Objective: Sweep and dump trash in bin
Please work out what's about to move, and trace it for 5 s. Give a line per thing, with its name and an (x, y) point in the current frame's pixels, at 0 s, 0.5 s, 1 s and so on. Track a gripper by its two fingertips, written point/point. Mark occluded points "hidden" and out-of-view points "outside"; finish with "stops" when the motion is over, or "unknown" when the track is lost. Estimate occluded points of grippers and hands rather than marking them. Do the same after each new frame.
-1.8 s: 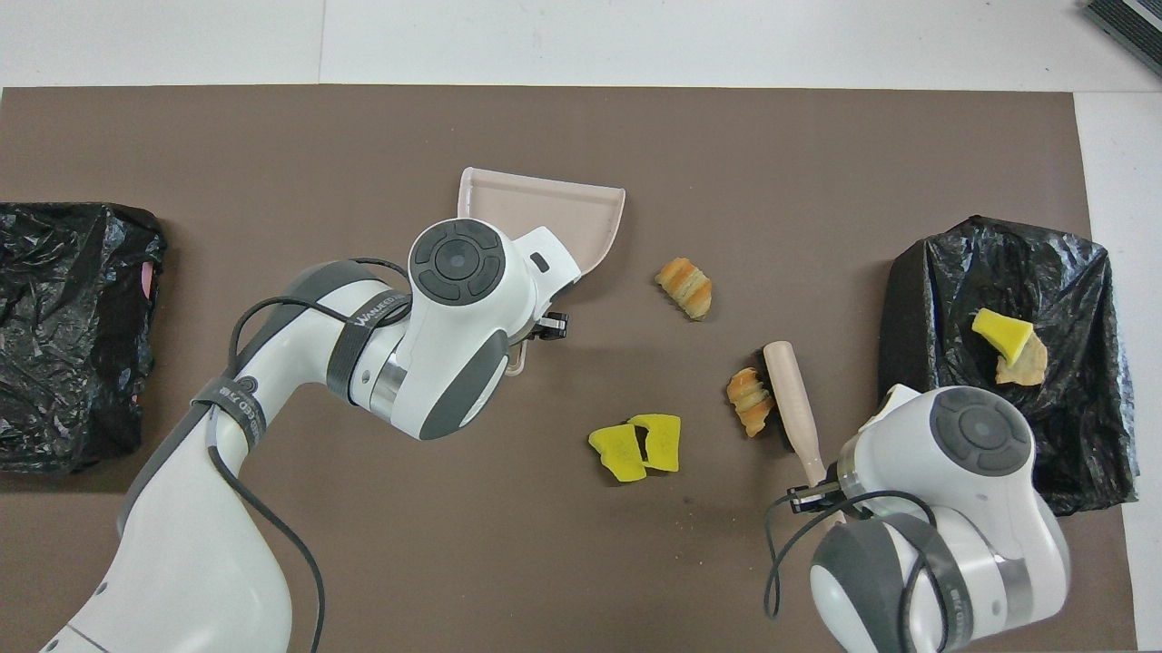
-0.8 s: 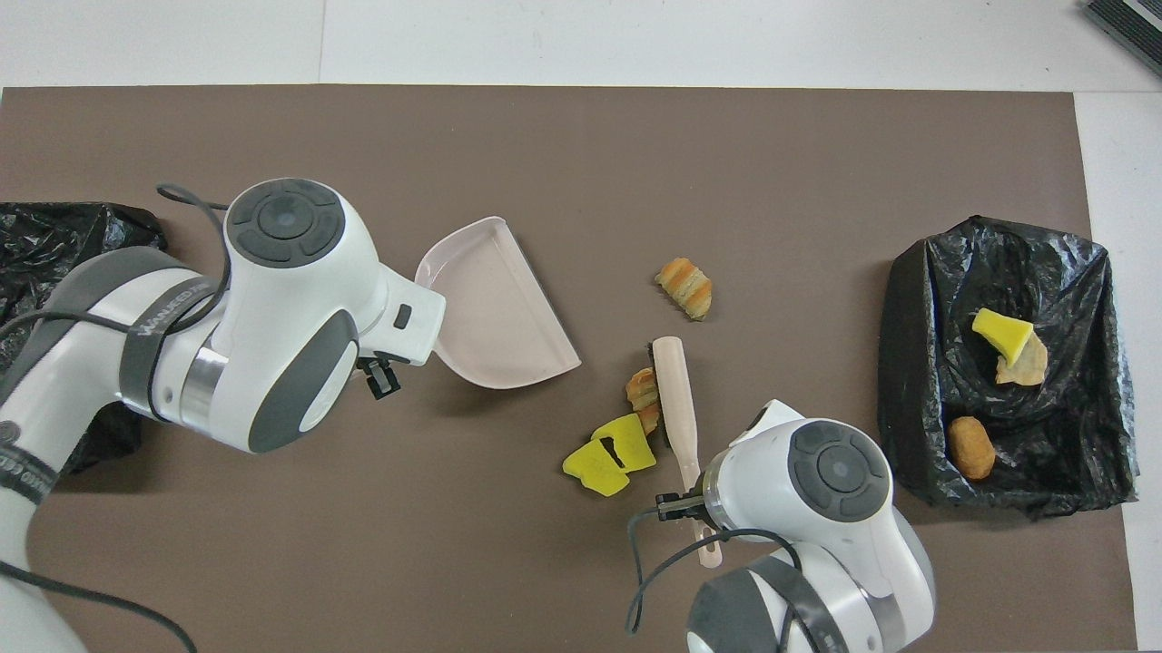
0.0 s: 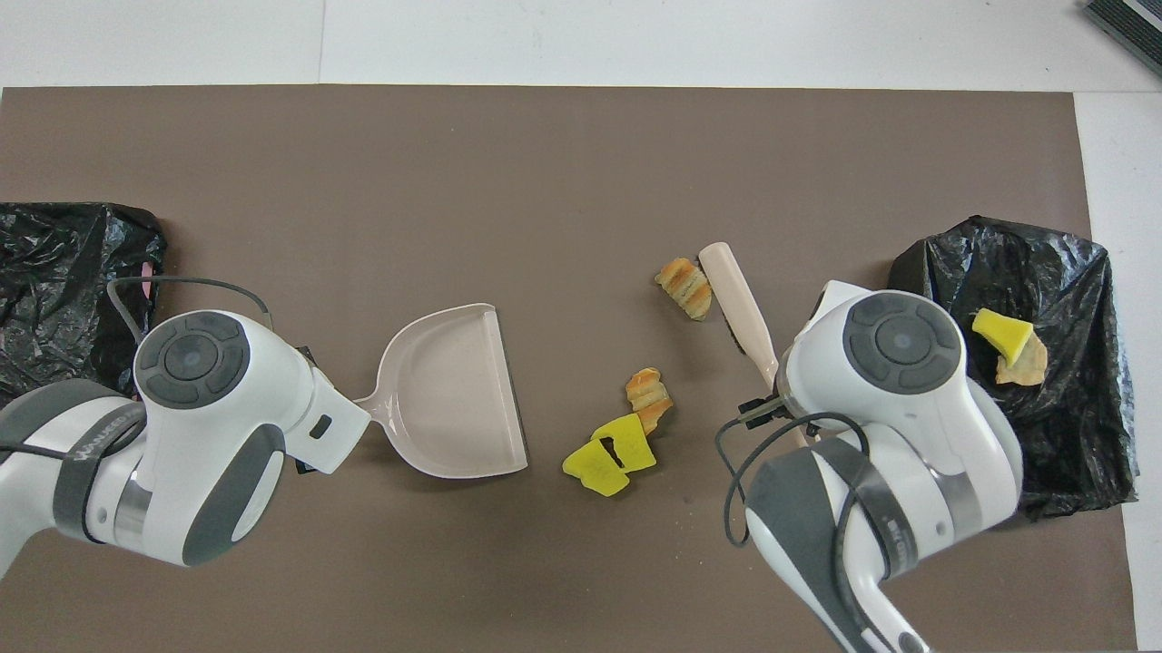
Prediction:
beige dustpan: (434, 394) (438, 407) (445, 423) (452, 420) (456, 412) (454, 415) stops
beige hand brush: (757, 345) (753, 289) (697, 333) (617, 367) (660, 346) (694, 344) (647, 374) (586, 405) (632, 403) (698, 411) (712, 454)
striped croissant piece: (685, 287) (684, 287) (640, 318) (606, 330) (605, 334) (605, 336) (571, 361) (490, 428) (458, 453) stops
robot's left gripper: (325, 427)/(322, 404) (329, 436)/(327, 412) (337, 455)/(334, 432) (345, 458)/(341, 435) (352, 448)/(348, 426) (349, 459)/(344, 436) stops
robot's right gripper: (793, 397)/(774, 405) (788, 332)/(771, 341) (739, 360)/(726, 372) (657, 405)/(643, 418) (666, 407)/(652, 419) (748, 365)/(733, 376) (685, 403)/(671, 415) (610, 450)/(598, 464) (666, 447)/(649, 457) (726, 465)/(707, 470) (740, 513)/(721, 514)

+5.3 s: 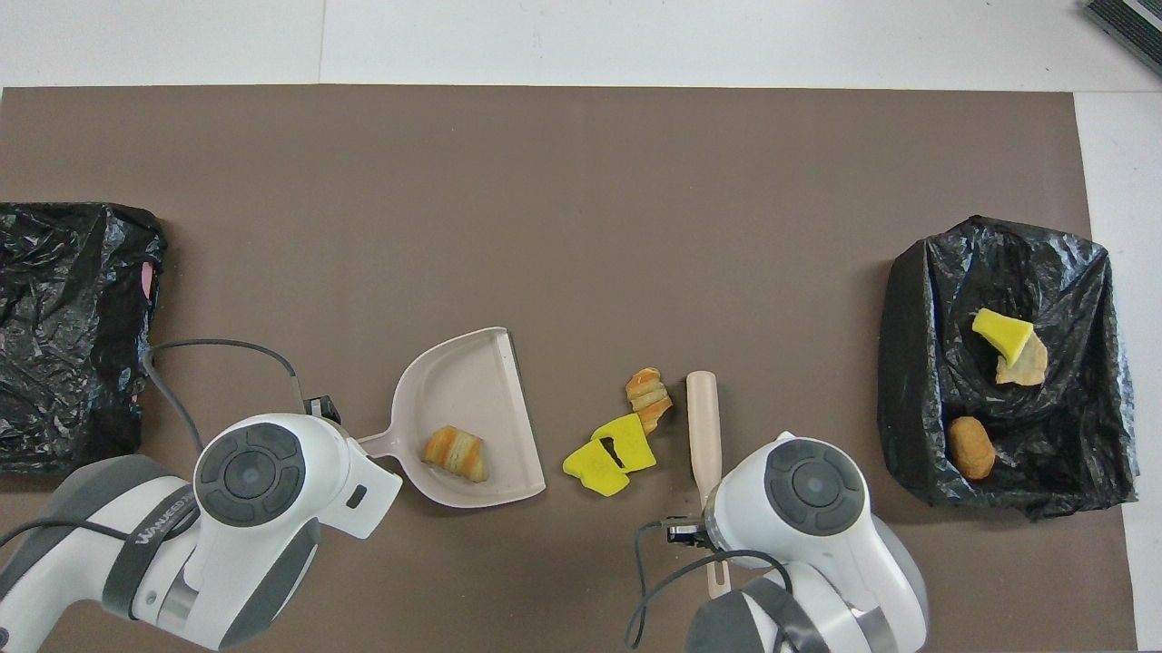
beige dustpan: (450, 421) (450, 421) (450, 421) (450, 421) (450, 421) (450, 421) (450, 421) (447, 417) (418, 382) (366, 357) (225, 312)
beige hand brush: (708, 477) (659, 484) (565, 473) (505, 471) (550, 481) (606, 483) (580, 481) (524, 480) (582, 486) (593, 492) (540, 528)
striped croissant piece: (454, 453) (454, 453) (454, 453) (450, 460) (448, 463) (448, 463) (448, 465) (446, 463) (427, 422) (382, 395) (247, 345)
golden croissant piece: (648, 397) (622, 397) (548, 387) (478, 402) (466, 410) (467, 410) (467, 409) (464, 403) (434, 369) (379, 342) (234, 288)
yellow sponge piece: (596, 468) (580, 480) (514, 469) (485, 456) (490, 466) (494, 466) (467, 452) (419, 425) (394, 393) (338, 372) (192, 328)
yellow sponge piece: (626, 441) (602, 444) (529, 444) (495, 442) (526, 448) (537, 448) (514, 446) (474, 439) (469, 404) (420, 368) (281, 308)
robot's left gripper: (344, 464)/(339, 441) (344, 464)/(339, 441) (344, 464)/(339, 441) (343, 464)/(339, 441) (343, 464)/(339, 441) (343, 464)/(339, 441) (343, 464)/(338, 441) (343, 464)/(337, 442) (325, 450)/(314, 430) (283, 446)/(267, 429) (139, 418)/(117, 405)
robot's right gripper: (720, 538)/(701, 537) (671, 541)/(652, 541) (565, 537)/(546, 535) (494, 528)/(474, 526) (560, 540)/(538, 540) (650, 547)/(630, 550) (589, 540)/(570, 543) (526, 539)/(506, 539) (598, 545)/(577, 547) (613, 550)/(592, 551) (548, 607)/(527, 609)

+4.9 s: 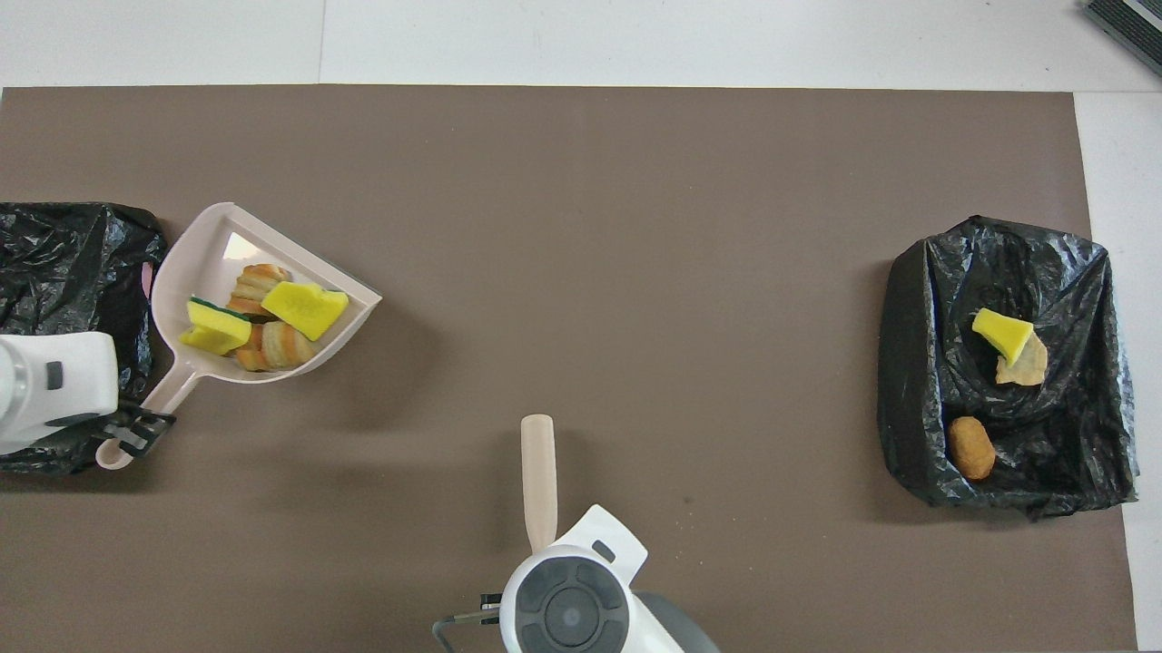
beige dustpan: (247, 312) (100, 312) (18, 299) (3, 340) (4, 403) hidden hidden hidden (5, 317) (29, 248) (117, 223)
beige hand brush: (543, 526) (525, 536) (526, 543) stops
striped croissant piece: (271, 345) (111, 350) hidden hidden hidden (5, 412) (20, 410) stops
golden croissant piece: (258, 288) (99, 287) hidden hidden hidden (9, 341) (9, 341) (6, 341) hidden (5, 341) hidden
yellow sponge piece: (214, 326) (63, 334) hidden hidden hidden hidden hidden (2, 363) hidden (2, 363) hidden
yellow sponge piece: (305, 308) (145, 306) hidden hidden hidden (34, 379) (45, 375) stops
robot's left gripper: (165, 422)/(144, 408) outside outside outside outside outside outside outside outside outside outside
robot's right gripper: (558, 598)/(537, 600) (526, 613)/(506, 614) (541, 610)/(490, 613) (592, 572)/(510, 581) (688, 482)/(601, 505) (852, 379)/(764, 410) (970, 333)/(879, 361) (1096, 309)/(999, 318) (1115, 312)/(1016, 313) (1107, 311)/(1008, 313) (1104, 311)/(1005, 314)

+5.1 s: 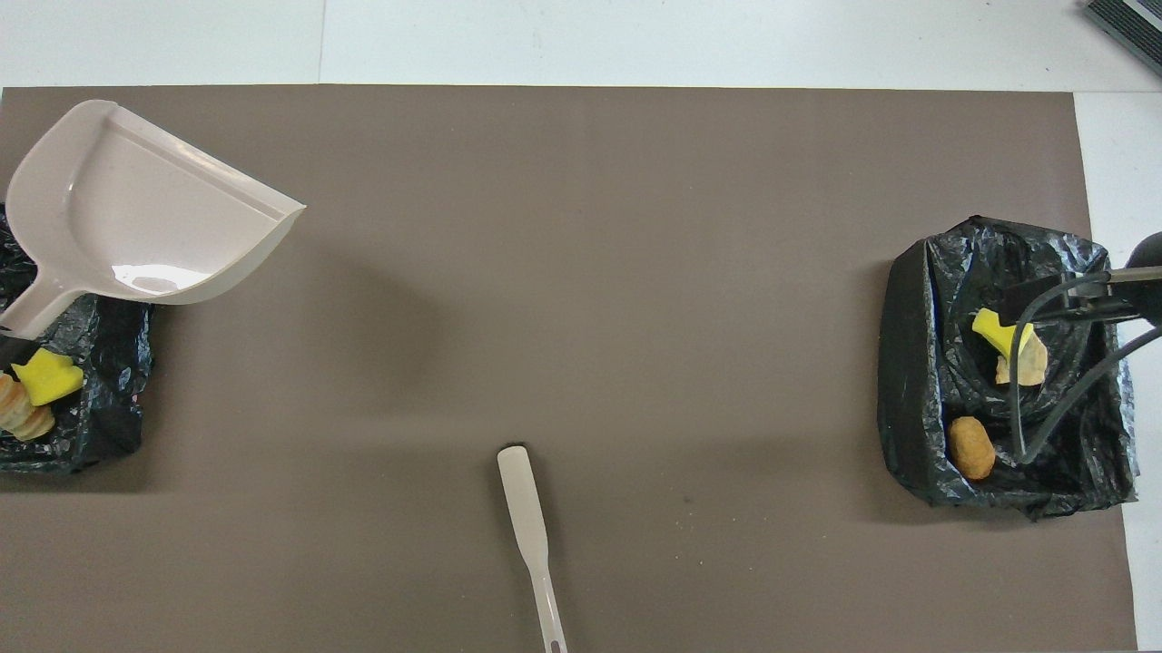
beige dustpan: (131, 221) (231, 214) (418, 245) (517, 264) (530, 276) stops
robot's left gripper: (19, 351)/outside (181, 336)/(151, 330) (398, 354)/(372, 349) (506, 362)/(483, 359) (530, 366)/(508, 365) (535, 369)/(512, 369) (543, 366)/(504, 366) (519, 341)/(451, 347) (427, 307)/(356, 321) (293, 321)/(214, 329) (220, 327)/(136, 332)

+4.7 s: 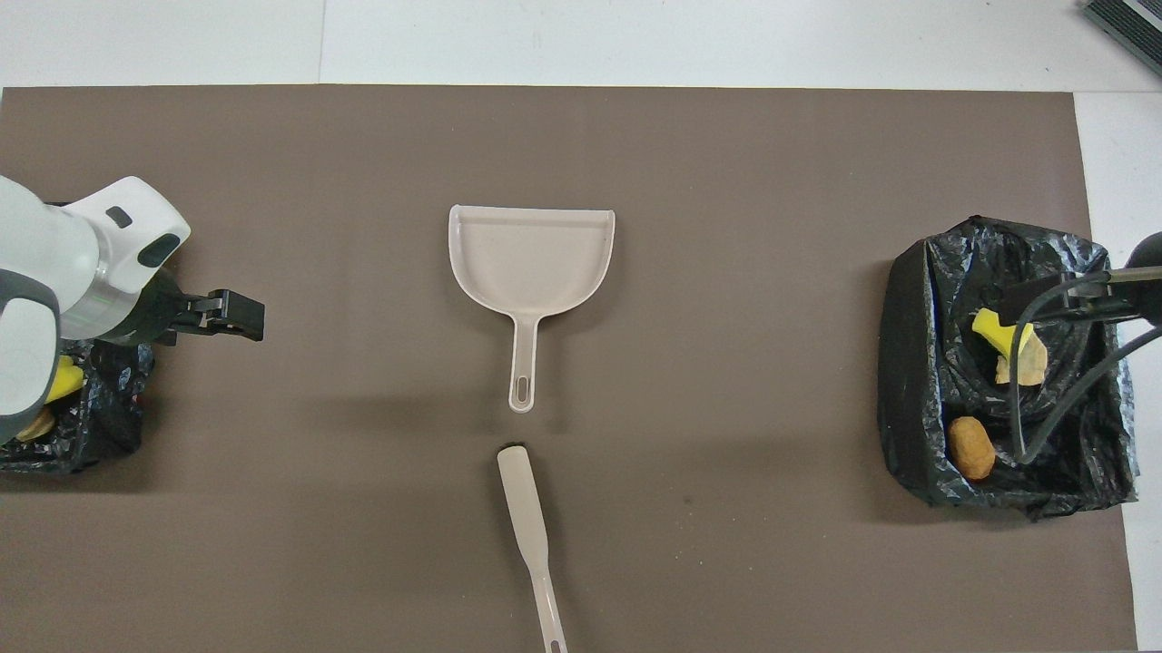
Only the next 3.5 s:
robot's left gripper: (254, 329)/(173, 335) (201, 327)/(112, 332) (107, 331)/outside (95, 343)/outside (110, 335)/(1, 341) (110, 338)/(2, 344) (71, 335)/outside (67, 331)/outside

